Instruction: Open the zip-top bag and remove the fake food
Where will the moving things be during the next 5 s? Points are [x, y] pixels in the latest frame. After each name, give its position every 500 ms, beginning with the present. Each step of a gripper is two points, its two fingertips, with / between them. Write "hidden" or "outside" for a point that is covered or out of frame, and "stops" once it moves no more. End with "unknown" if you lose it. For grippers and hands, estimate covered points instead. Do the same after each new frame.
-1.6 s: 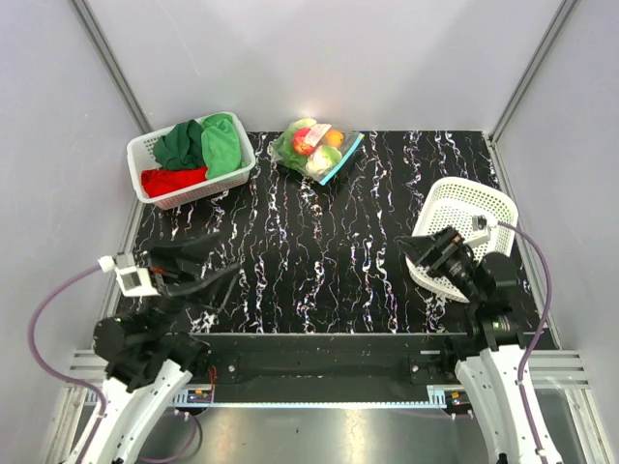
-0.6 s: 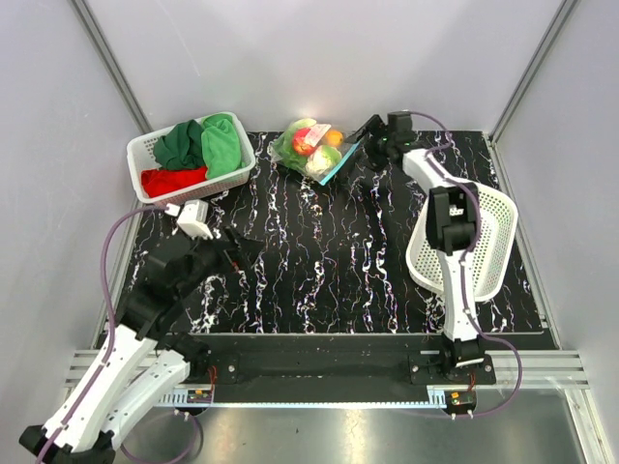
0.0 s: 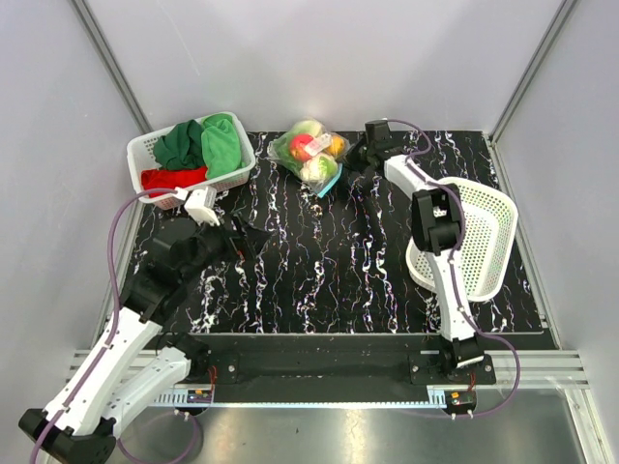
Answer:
clear zip-top bag with blue zipper: [309, 157] [312, 188] [314, 219] [315, 241] [310, 245] [305, 248] [303, 252] [301, 256] stops
fake cauliflower: [318, 169] [320, 198] [321, 226] [320, 246] [311, 251] [302, 255] [298, 260] [296, 265] [292, 265] [288, 263] [289, 261]
fake orange fruit: [334, 145] hidden hidden hidden hidden [322, 231] [324, 233] [323, 238] [321, 239] [324, 245] [324, 246]
fake red tomato: [303, 147] hidden hidden hidden hidden hidden hidden hidden hidden hidden [306, 244]
fake green lettuce: [295, 145] hidden hidden hidden hidden [308, 263] [309, 266] stops
robot's left gripper: [242, 233]/[270, 233] [286, 226]/[313, 239] [302, 220]/[330, 240] [317, 224]/[317, 224] [295, 224]/[295, 224] [295, 232]/[295, 232] [296, 236]/[296, 236] [309, 219]/[324, 234] [313, 216]/[314, 216] [321, 226]/[321, 226] [318, 223]/[323, 231]
robot's right gripper: [338, 162]/[338, 162] [329, 185]/[329, 185] [325, 217]/[325, 217] [323, 207]/[336, 218] [352, 187]/[377, 187] [334, 225]/[347, 201] [329, 208]/[335, 189] [330, 212]/[331, 208] [331, 221]/[337, 205] [331, 232]/[335, 211] [328, 226]/[328, 226]

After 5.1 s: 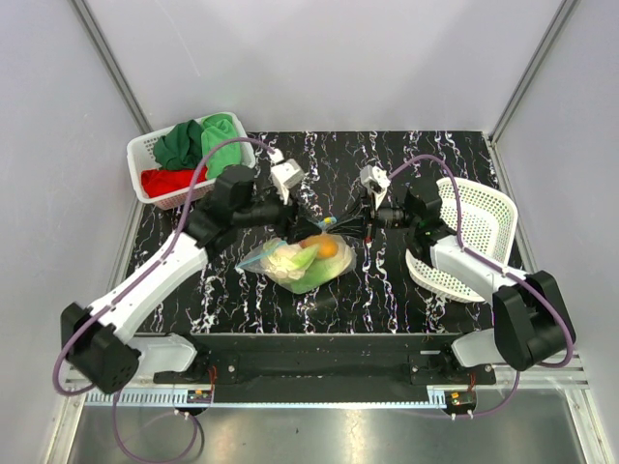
clear zip-top bag with blue zipper: [301, 260] [301, 260] [301, 260] [301, 261] [302, 260] [304, 254] [306, 246] [306, 247] [306, 250] [306, 251] [311, 254]
fake cauliflower: [289, 262] [289, 262] [289, 262] [291, 262] [293, 260] [296, 257] [298, 255] [299, 258] [301, 263] [302, 263] [309, 265]
fake orange fruit: [323, 246] [323, 248] [323, 248] [324, 250] [326, 251] [323, 242] [319, 232] [319, 232] [320, 235] [321, 235] [325, 238]
robot's left gripper: [312, 216]/[322, 229] [314, 205]/[324, 220] [322, 207]/[330, 221] [328, 218]/[329, 219] [319, 227]/[319, 227] [281, 246]/[281, 246] [262, 273]/[262, 273] [273, 221]/[287, 225] [298, 212]/[309, 215] [302, 216]/[309, 219] [297, 238]/[297, 238]
robot's right gripper: [327, 228]/[327, 228] [327, 230]/[327, 230] [327, 231]/[327, 231] [326, 230]/[326, 230] [328, 228]/[328, 228] [331, 214]/[331, 214] [325, 199]/[325, 199] [325, 204]/[325, 204] [325, 208]/[325, 208] [325, 207]/[325, 207] [327, 209]/[339, 206]

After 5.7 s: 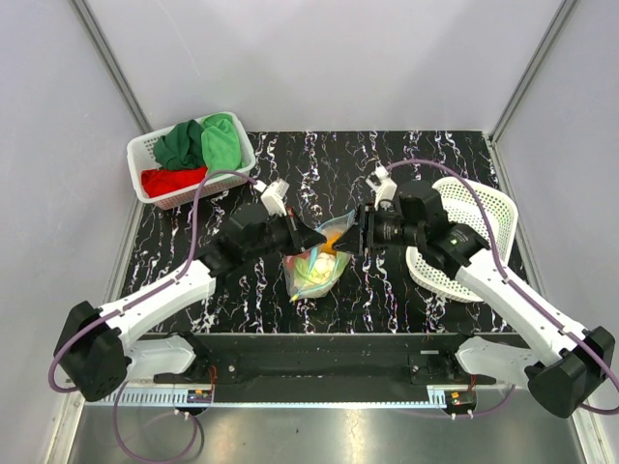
fake cauliflower: [318, 268] [327, 272] [327, 279] [320, 274] [325, 271] [339, 266] [377, 256] [420, 247] hidden hidden [448, 254]
fake orange fruit: [332, 243] [331, 243] [330, 251] [327, 248] hidden [319, 270] [321, 267] [323, 264] [324, 262] [325, 262] [333, 264]
fake green lettuce: [315, 263] [318, 258] [316, 256] [308, 244] [310, 243] [313, 244] [315, 244] [318, 245] [318, 244] [318, 243] [306, 248]
robot's left gripper: [325, 237]/[325, 237] [321, 231]/[321, 231] [324, 233]/[324, 233] [323, 236]/[323, 236] [316, 243]/[316, 243] [305, 240]/[305, 240] [310, 233]/[310, 233] [316, 230]/[316, 230] [319, 225]/[319, 225] [324, 225]/[324, 225] [328, 224]/[328, 224]
robot's right gripper: [334, 246]/[340, 245] [349, 261]/[352, 261] [320, 275]/[341, 271] [327, 282]/[339, 277] [325, 255]/[325, 255] [333, 241]/[333, 241] [446, 199]/[446, 199] [462, 219]/[462, 219] [412, 226]/[441, 233] [332, 256]/[340, 256] [320, 261]/[340, 263]

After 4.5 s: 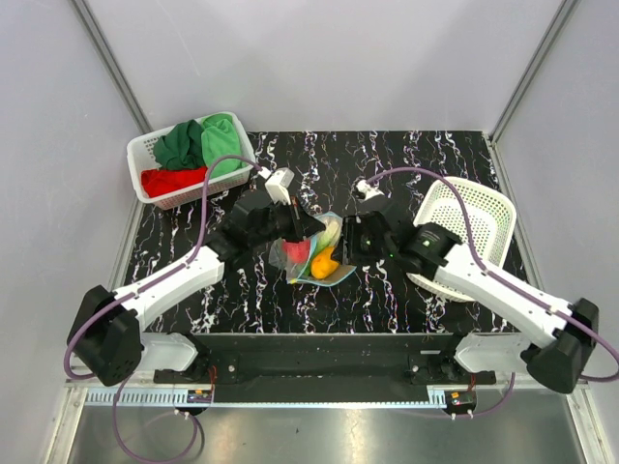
fake orange fruit: [325, 262] [334, 264] hidden hidden hidden hidden [450, 201] [461, 205] [464, 213] stops
fake red tomato: [297, 250] [304, 252] [308, 257] [308, 260] [307, 263] [306, 263] [304, 263] [303, 263] [304, 265] [307, 269] [329, 259]
fake green lettuce: [318, 243] [306, 248] [306, 247] [307, 245] [309, 244] [309, 244] [309, 244] [309, 244] [304, 244] [299, 244] [308, 253]
robot's right gripper: [333, 256]/[342, 256] [319, 260]/[339, 262] [325, 268]/[347, 271] [329, 261]/[344, 261] [344, 245]/[360, 245] [423, 222]/[439, 230] [419, 229]/[448, 242] [354, 245]/[373, 246] [316, 255]/[331, 254] [300, 265]/[319, 264] [317, 262]/[336, 261]

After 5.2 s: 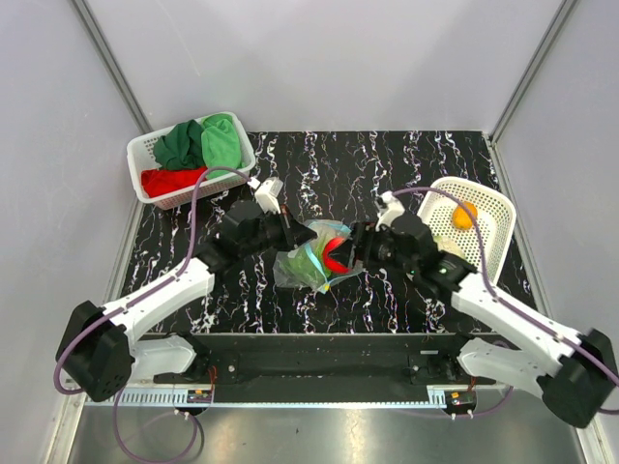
clear zip-top bag with blue zipper: [317, 256] [321, 257] [321, 257] [320, 258] [318, 259] [314, 261] [312, 257] [312, 260] [317, 264] [324, 270] [323, 274]
fake orange fruit: [464, 215] [464, 215] hidden [476, 216] stops
fake red tomato: [338, 254] [397, 230] [438, 223] hidden [457, 204] stops
fake green lettuce: [311, 256] [315, 258] [315, 258] [315, 259] [313, 258] [309, 258] [306, 255] [308, 260] [313, 264] [319, 267] [321, 273]
robot's left gripper: [315, 233]/[315, 233] [315, 235]/[315, 235] [316, 237]/[316, 237] [316, 237]/[316, 237] [318, 238]/[318, 238] [330, 243]/[330, 243] [284, 210]/[296, 207] [295, 234]/[299, 233] [288, 238]/[303, 234] [284, 238]/[302, 231] [308, 244]/[310, 242]
robot's right gripper: [331, 254]/[351, 253] [400, 215]/[427, 223] [423, 217]/[452, 230] [385, 216]/[414, 224] [332, 256]/[340, 257] [316, 254]/[333, 259] [310, 247]/[332, 252] [303, 254]/[324, 256] [310, 257]/[316, 257] [322, 266]/[324, 266] [322, 270]/[323, 270]

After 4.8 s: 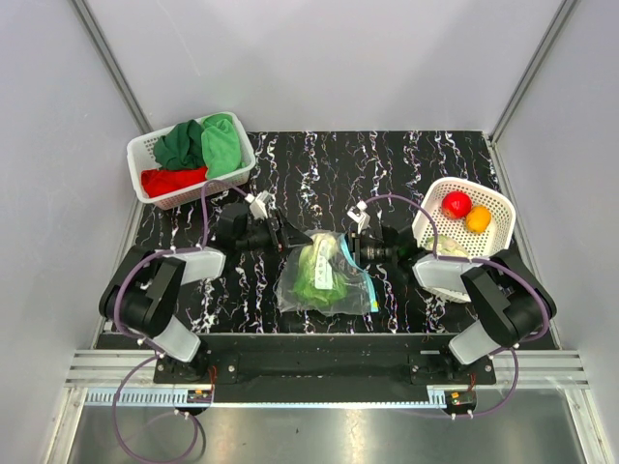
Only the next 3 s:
clear zip-top bag with blue zipper: [325, 274] [319, 273] [307, 269] [304, 266] [296, 262] stops
fake green lettuce: [320, 272] [325, 274] [338, 276] [365, 243] [417, 226] [448, 221] [456, 217]
robot's left gripper: [300, 247]/[312, 240] [302, 236]/[302, 236] [273, 232]/[273, 232] [268, 240]/[268, 240] [252, 235]/[252, 235] [236, 230]/[263, 222] [286, 257]/[314, 262]
robot's right gripper: [322, 269]/[323, 269] [326, 271]/[328, 270] [344, 282]/[347, 281] [353, 265]/[356, 265] [416, 222]/[421, 224] [467, 223]/[476, 234] [448, 215]/[470, 238]

